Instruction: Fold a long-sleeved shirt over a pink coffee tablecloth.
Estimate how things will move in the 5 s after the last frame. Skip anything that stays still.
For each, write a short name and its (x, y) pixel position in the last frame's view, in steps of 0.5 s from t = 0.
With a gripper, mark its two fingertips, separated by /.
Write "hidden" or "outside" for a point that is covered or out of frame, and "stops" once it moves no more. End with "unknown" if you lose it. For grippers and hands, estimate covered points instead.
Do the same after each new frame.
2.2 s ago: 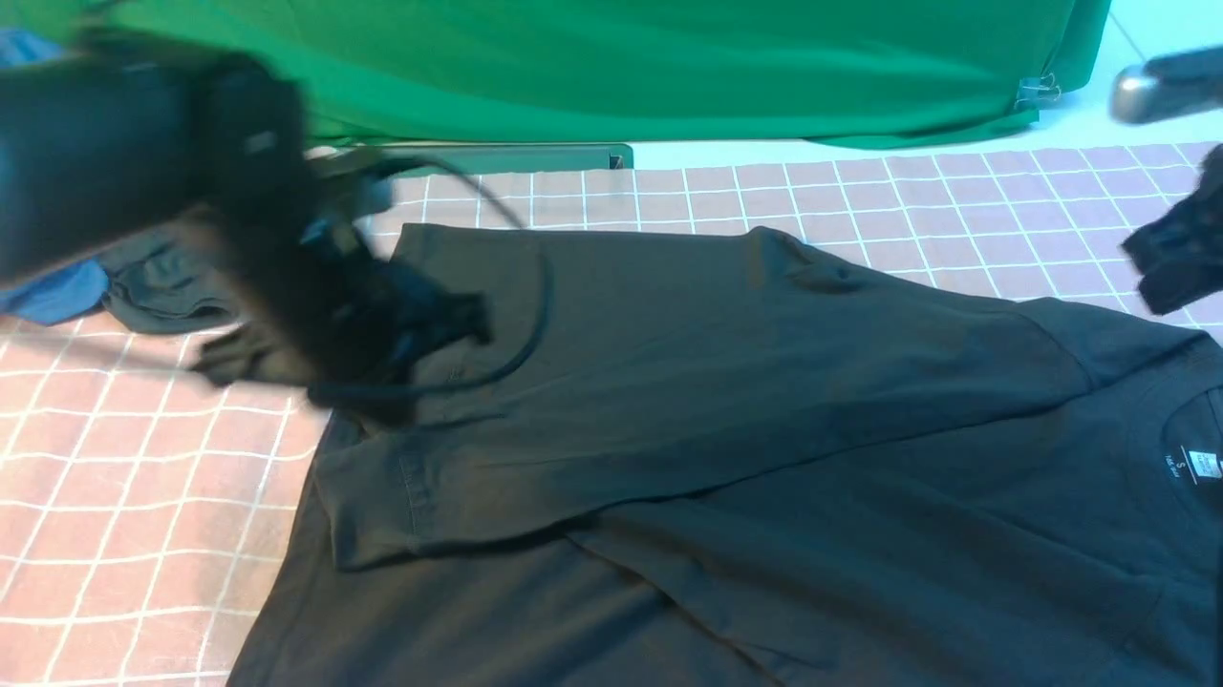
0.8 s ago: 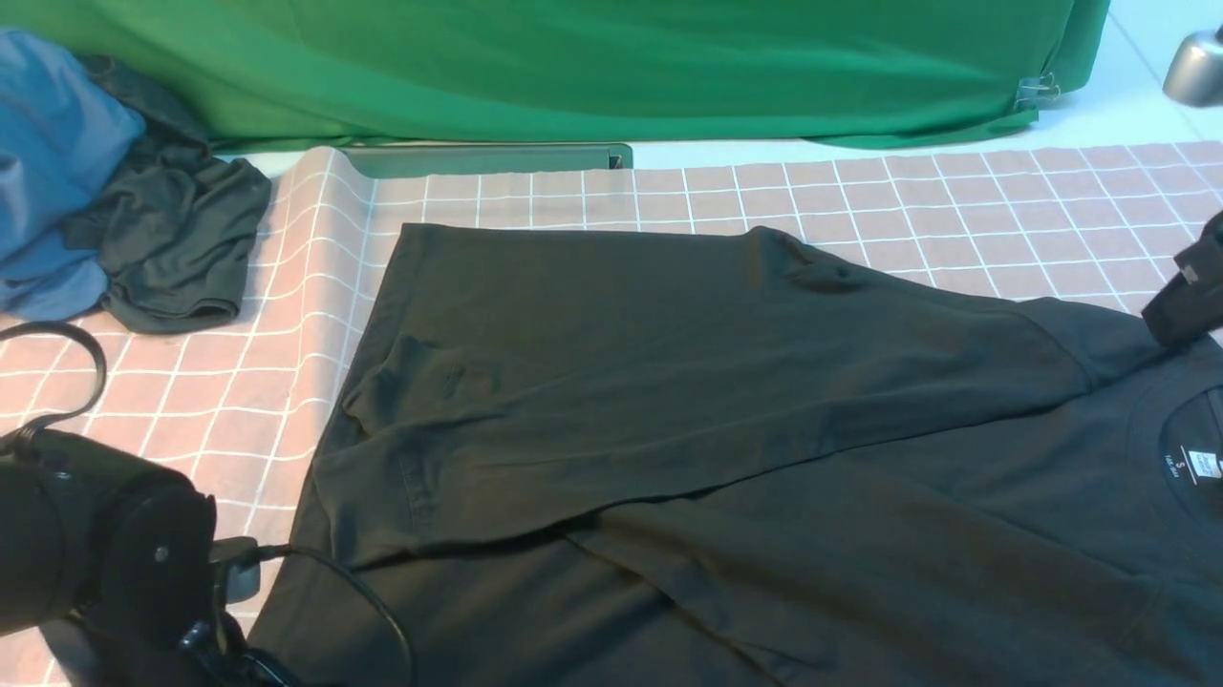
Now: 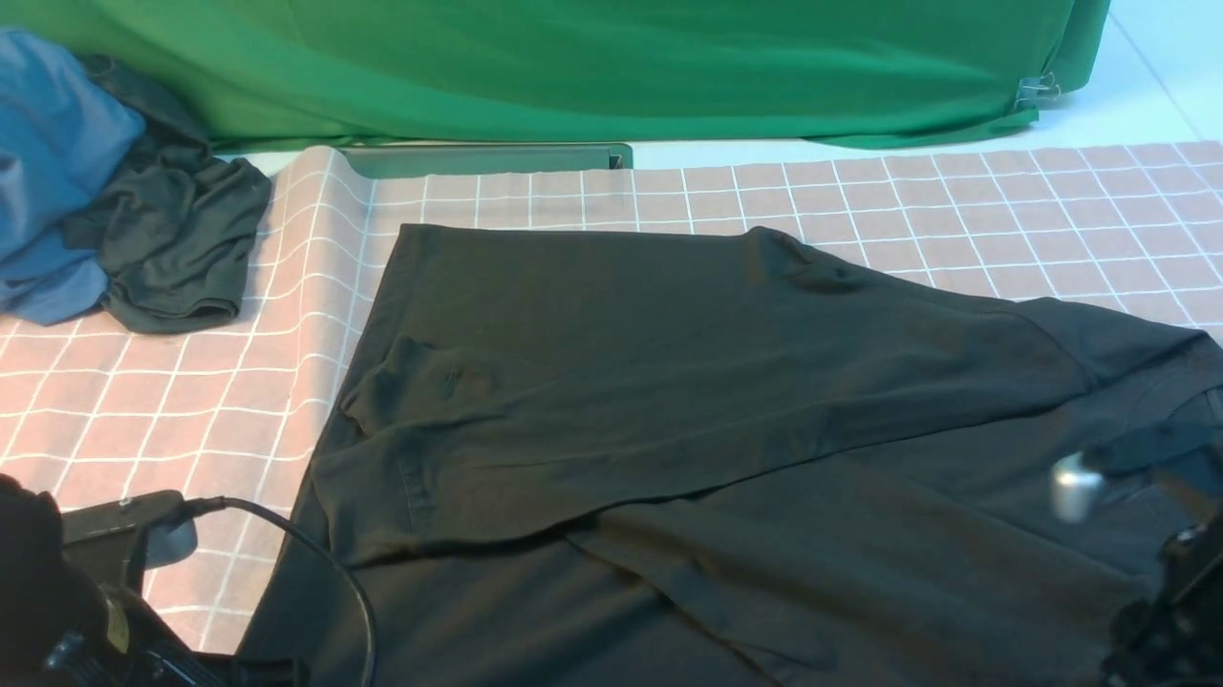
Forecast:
dark long-sleeved shirt: (783, 485) (783, 485) (787, 471) (761, 399) (761, 377) (761, 376) (759, 369) (751, 339) (752, 326) (767, 340) (768, 342)
robot's left gripper: outside outside (244, 589)/(250, 587) (313, 343)/(318, 341) (367, 249)/(371, 247) (371, 258)/(376, 256) (371, 261)/(376, 259) (358, 181)/(362, 179) (393, 186)/(397, 184) (332, 152)/(372, 142) (411, 272)/(413, 272)
robot's right gripper: outside/(1176, 680) outside/(1141, 667) (1127, 636)/(1134, 632) (1165, 417)/(1173, 414) (1062, 336)/(1077, 331) (914, 311)/(964, 277) (879, 356)/(899, 338) (880, 208)/(885, 203) (842, 219)/(858, 208) (944, 147)/(969, 129) outside

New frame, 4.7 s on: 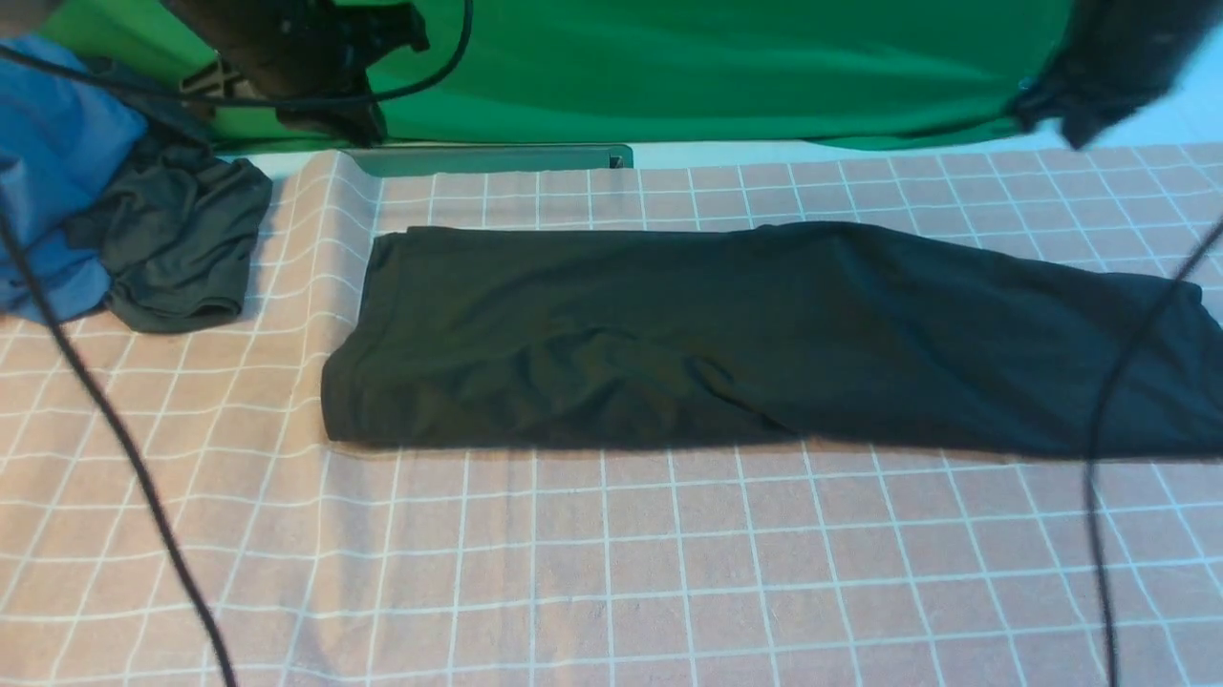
dark long-sleeved shirt: (768, 342) (768, 342) (771, 343) (773, 345) (777, 349) (780, 351) (791, 351) (823, 346) (821, 334) (745, 321) (721, 329)
robot's left gripper: (373, 131)/(377, 130) (442, 366)/(443, 366) (454, 392)/(456, 392) (453, 391)/(455, 390) (450, 396)/(452, 396) (423, 314)/(425, 313) (391, 251)/(393, 250) (373, 277)/(376, 276) (364, 259)/(367, 258) (379, 248)/(382, 248) (383, 247)/(385, 246)
robot's right gripper: (1086, 134)/(1090, 131) outside outside outside outside outside outside outside (1152, 108)/(1166, 107) (748, 130)/(761, 130) (563, 220)/(574, 221)

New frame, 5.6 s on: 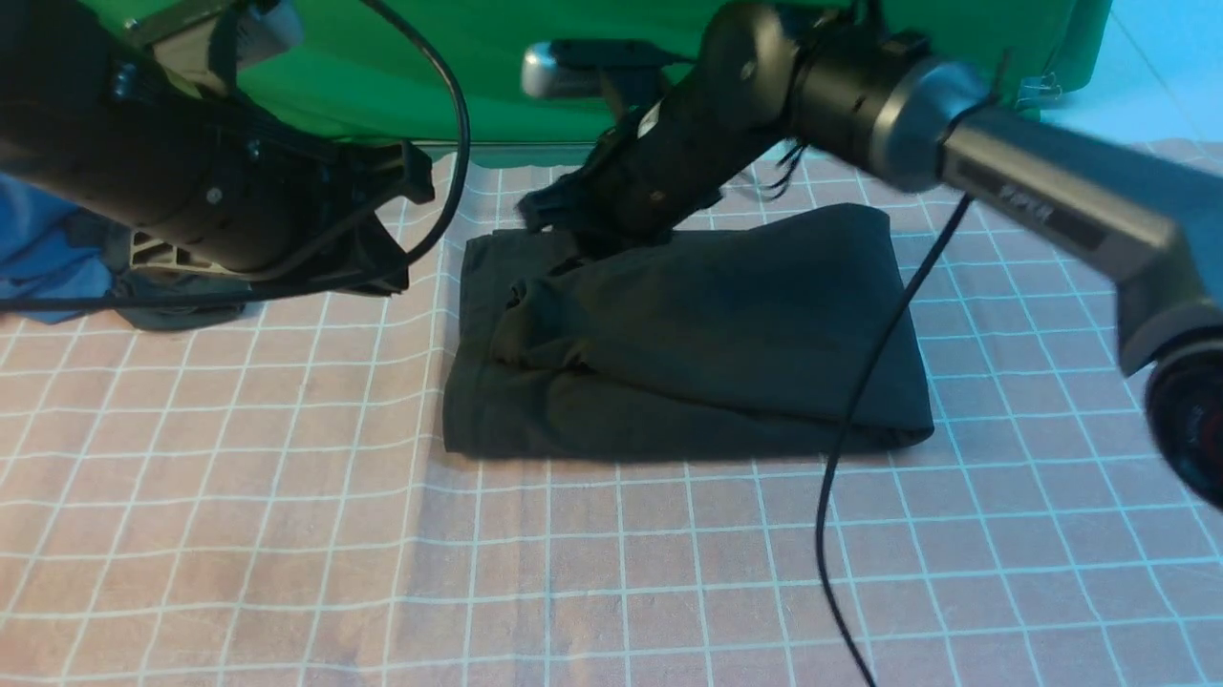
dark long-sleeved shirt: (692, 340) (683, 345) (674, 350) stops
robot's left gripper: (389, 270)/(391, 269) (392, 259)/(394, 258) (404, 254)/(406, 253) (556, 330)/(558, 329) (551, 390)/(553, 390) (545, 301)/(547, 301) (589, 307)/(590, 306) (549, 316)/(551, 316) (573, 249)/(574, 248) (555, 289)/(556, 288) (453, 166)/(455, 166)
robot's right gripper: (547, 244)/(583, 239) (561, 389)/(565, 387) (657, 228)/(662, 227) (893, 294)/(898, 293) (868, 436)/(872, 435) (899, 339)/(904, 338) (809, 243)/(813, 243) (844, 262)/(851, 261) (801, 248)/(808, 246) (691, 235)/(699, 233) (774, 118)/(782, 116)

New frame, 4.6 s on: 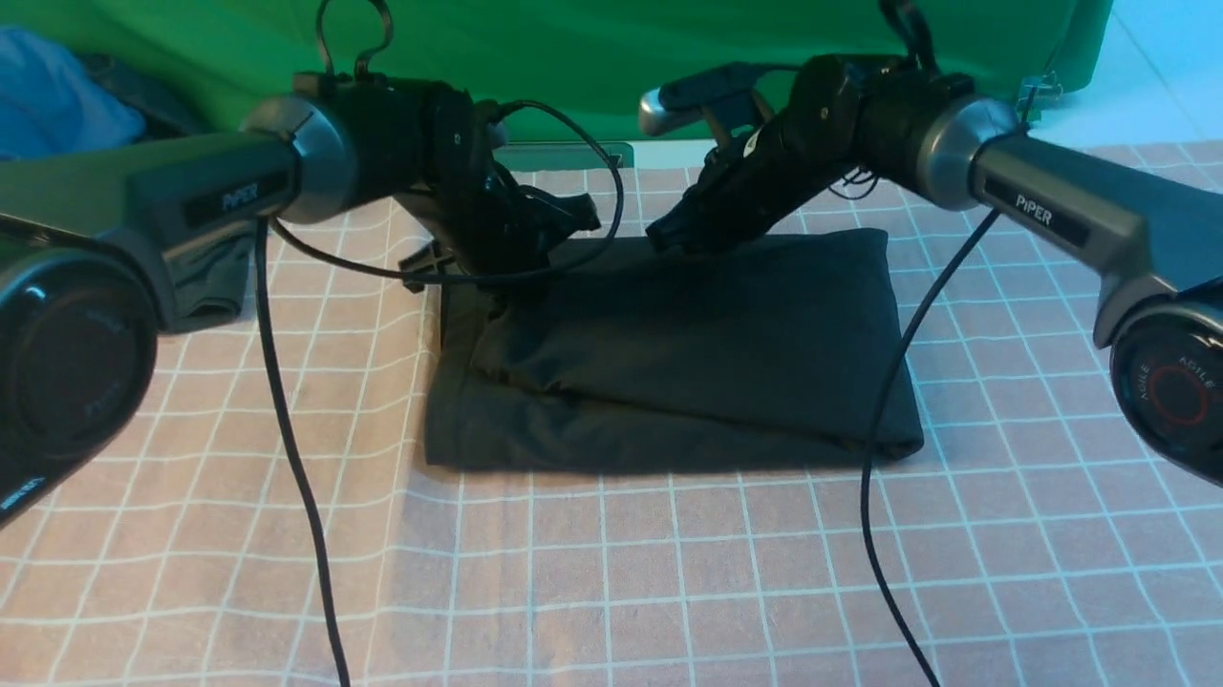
robot's left gripper: (536, 285)/(538, 284) (425, 122)/(427, 121) (197, 291)/(199, 290) (43, 477)/(45, 476) (59, 489)/(61, 489) (55, 488)/(57, 488) (40, 467)/(42, 467) (40, 574)/(43, 573) (51, 591)/(54, 590) stops
robot's right gripper: (684, 235)/(691, 232) (816, 53)/(825, 51) outside outside outside outside outside outside outside outside outside

